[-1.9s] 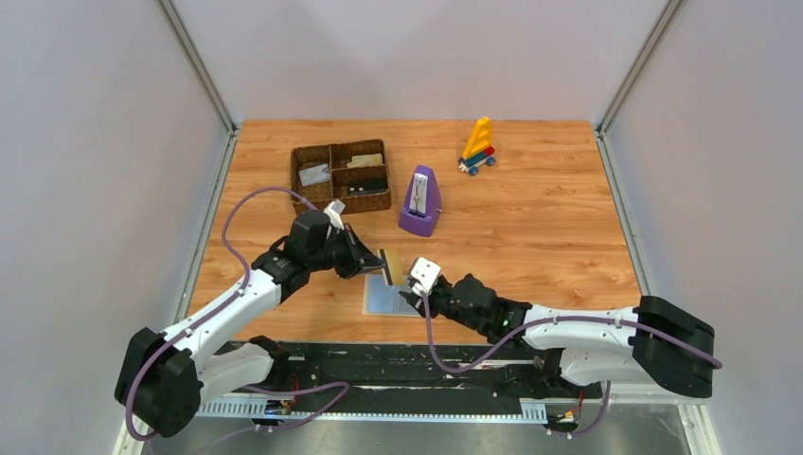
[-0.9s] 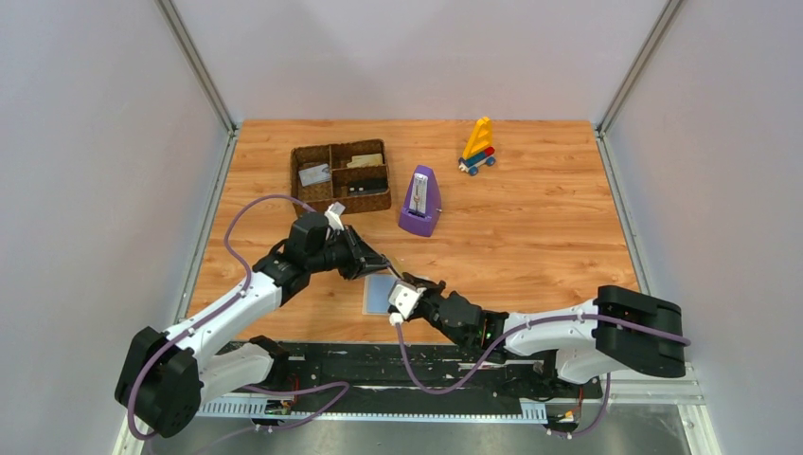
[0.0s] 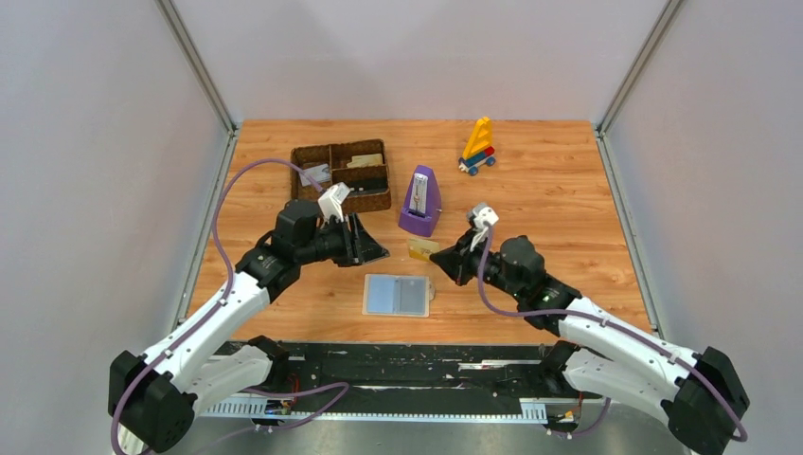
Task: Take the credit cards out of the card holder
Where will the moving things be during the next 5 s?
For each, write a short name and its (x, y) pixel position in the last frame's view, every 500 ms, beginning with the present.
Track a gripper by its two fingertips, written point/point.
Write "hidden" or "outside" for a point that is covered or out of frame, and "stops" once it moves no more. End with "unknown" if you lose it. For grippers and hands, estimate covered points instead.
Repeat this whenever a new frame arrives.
gold credit card: (424, 250) (423, 251) (423, 251) (422, 250) (397, 212) (374, 176) (366, 161) stops
robot's left gripper: (379, 253)/(389, 252) (393, 252)/(400, 252) (399, 250)/(402, 250) (402, 248)/(402, 248) (389, 224)/(389, 224) (341, 149)/(341, 149) (351, 156)/(351, 156) (355, 149)/(355, 149) (356, 140)/(356, 140) (357, 148)/(357, 148) (359, 152)/(359, 151)
robot's right gripper: (430, 257)/(430, 257) (432, 256)/(432, 256) (432, 257)/(432, 257) (430, 255)/(430, 255) (435, 259)/(445, 253) (439, 261)/(453, 253) (433, 253)/(451, 246) (427, 250)/(446, 245) stops

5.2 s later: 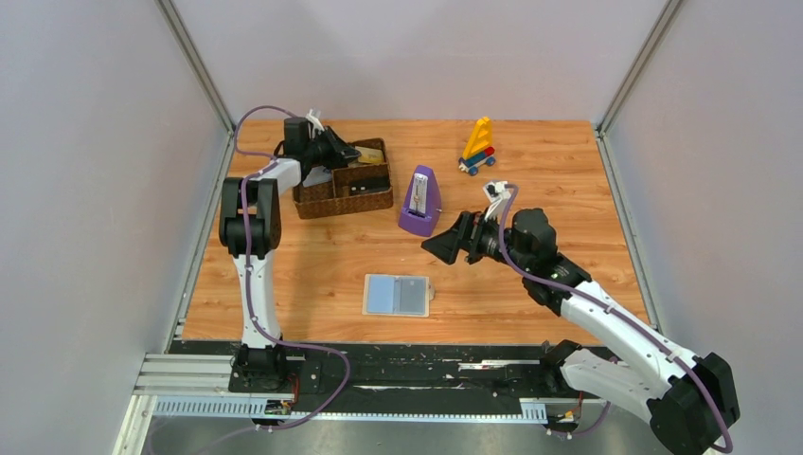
robot's left gripper: (358, 154)/(360, 151) (355, 154)/(361, 149) (349, 159)/(358, 152) (346, 214)/(356, 208) (357, 279)/(367, 276) (361, 289)/(369, 286) (365, 299)/(369, 297) stops
robot's right gripper: (423, 243)/(443, 237) (425, 244)/(448, 242) (429, 245)/(450, 249) (424, 290)/(438, 294) (411, 301)/(427, 305) (408, 297)/(427, 302) (407, 297)/(425, 301) (406, 291)/(423, 295) stops

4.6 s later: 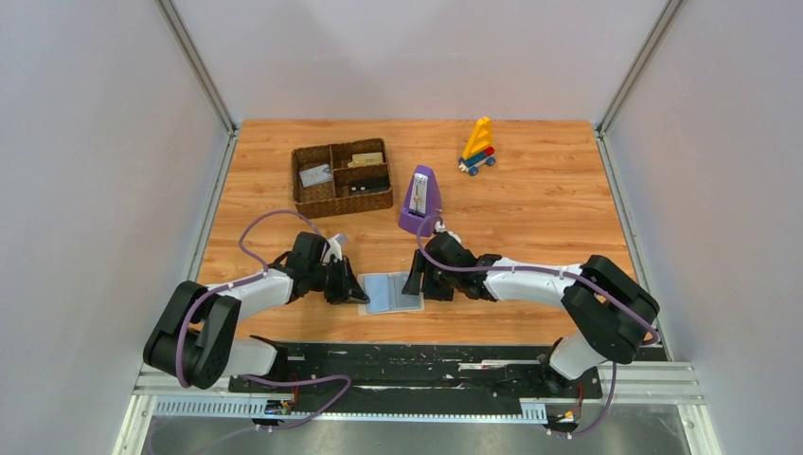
open card holder with blue sleeves: (391, 293) (393, 293) (393, 293) (393, 293) (393, 293) (394, 293) (396, 291) (405, 287) stops
robot's left gripper: (368, 301)/(369, 300) (369, 300)/(369, 300) (369, 300)/(369, 300) (369, 300)/(369, 300) (369, 300)/(369, 300) (370, 301)/(370, 301) (365, 297)/(369, 296) (364, 290)/(369, 288) (370, 284)/(374, 282) (375, 286)/(379, 284) (360, 277)/(365, 275)
robot's right gripper: (404, 291)/(421, 295) (404, 289)/(422, 292) (401, 286)/(422, 289) (401, 289)/(421, 291) (396, 291)/(411, 293) (389, 287)/(400, 288) (382, 295)/(386, 295) (389, 293)/(393, 293) (389, 292)/(393, 292) (394, 290)/(413, 290) (389, 290)/(414, 286)

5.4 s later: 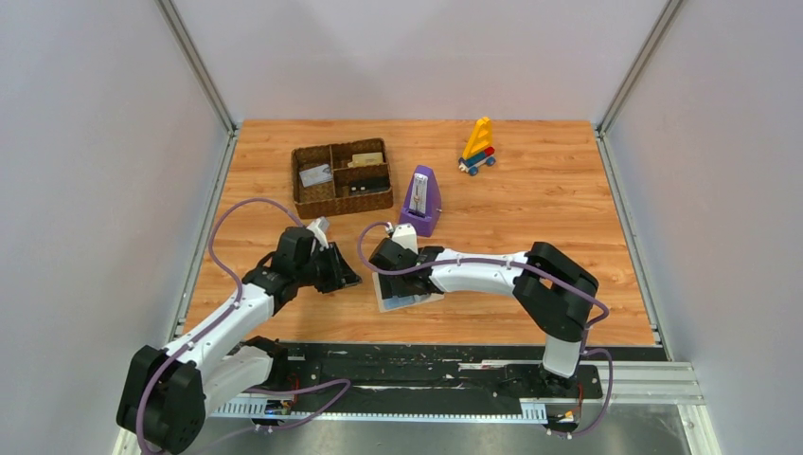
open card holder with blue sleeves: (408, 287) (406, 288) (405, 291) (403, 292) (401, 293) (403, 293) (408, 294) (423, 294) (431, 293) stops
black credit card: (395, 288) (394, 289) (393, 292) (390, 295) (387, 295) (389, 295) (393, 295) (408, 297) (417, 295) stops
robot's left gripper: (356, 281)/(361, 279) (363, 285)/(367, 284) (375, 283)/(378, 282) (382, 282)/(385, 280) (386, 284)/(389, 282) (391, 284)/(394, 282) (400, 283)/(402, 282) (413, 285)/(415, 284) (422, 282)/(424, 281) (427, 281)/(428, 280) (431, 280)/(432, 279)
robot's right gripper: (390, 289)/(412, 285) (393, 288)/(405, 286) (399, 291)/(406, 290) (397, 293)/(403, 293) (398, 293)/(401, 293) (395, 294)/(401, 294) (394, 288)/(409, 288) (402, 280)/(422, 281) (408, 277)/(431, 279) (408, 275)/(437, 277) (413, 273)/(446, 276)

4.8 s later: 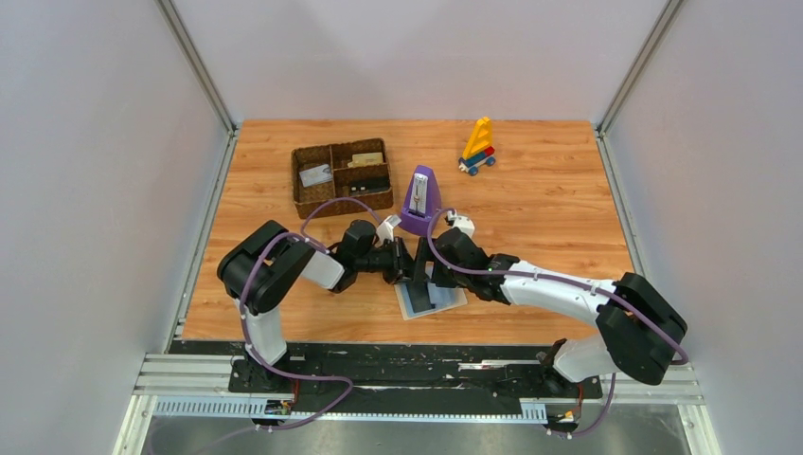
black credit card: (419, 294) (419, 294) (419, 294) (420, 294) (419, 295) (419, 295) (422, 293) (427, 291) (427, 286) (424, 277) (427, 273)
robot's left gripper: (429, 279)/(431, 278) (438, 277)/(440, 276) (432, 270)/(433, 269) (409, 288)/(412, 288) (407, 294)/(409, 294) (406, 295)/(408, 294) (405, 295)/(407, 295) (404, 295)/(407, 295) (403, 296)/(406, 295) (405, 261)/(414, 258) (393, 259)/(403, 249)
robot's right gripper: (410, 273)/(441, 276) (419, 271)/(451, 273) (422, 275)/(434, 275) (425, 283)/(432, 283) (424, 293)/(431, 293) (426, 292)/(426, 292) (431, 286)/(431, 286) (436, 286)/(436, 286) (444, 279)/(444, 279) (440, 259)/(440, 259) (426, 267)/(426, 267)

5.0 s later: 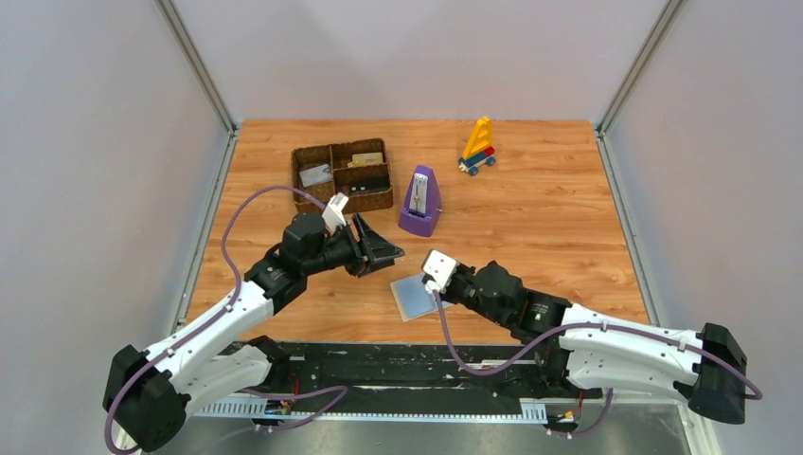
black credit card: (428, 273) (424, 264) (420, 262) (417, 264) (412, 258) (389, 242) (353, 197) (356, 183) (361, 169) (365, 170) (369, 173)
robot's left gripper: (393, 260)/(403, 249) (398, 261)/(405, 250) (399, 261)/(406, 249) (402, 260)/(405, 254) (404, 259)/(404, 259) (377, 239)/(377, 239) (342, 191)/(342, 191) (348, 177)/(348, 177) (354, 165)/(354, 165) (358, 166)/(358, 166) (360, 170)/(360, 170)
robot's right gripper: (425, 267)/(425, 267) (423, 263)/(423, 263) (423, 267)/(423, 267) (418, 271)/(418, 271) (423, 284)/(438, 259) (419, 291)/(445, 259) (415, 286)/(447, 264) (428, 278)/(461, 260) (425, 284)/(458, 266) stops

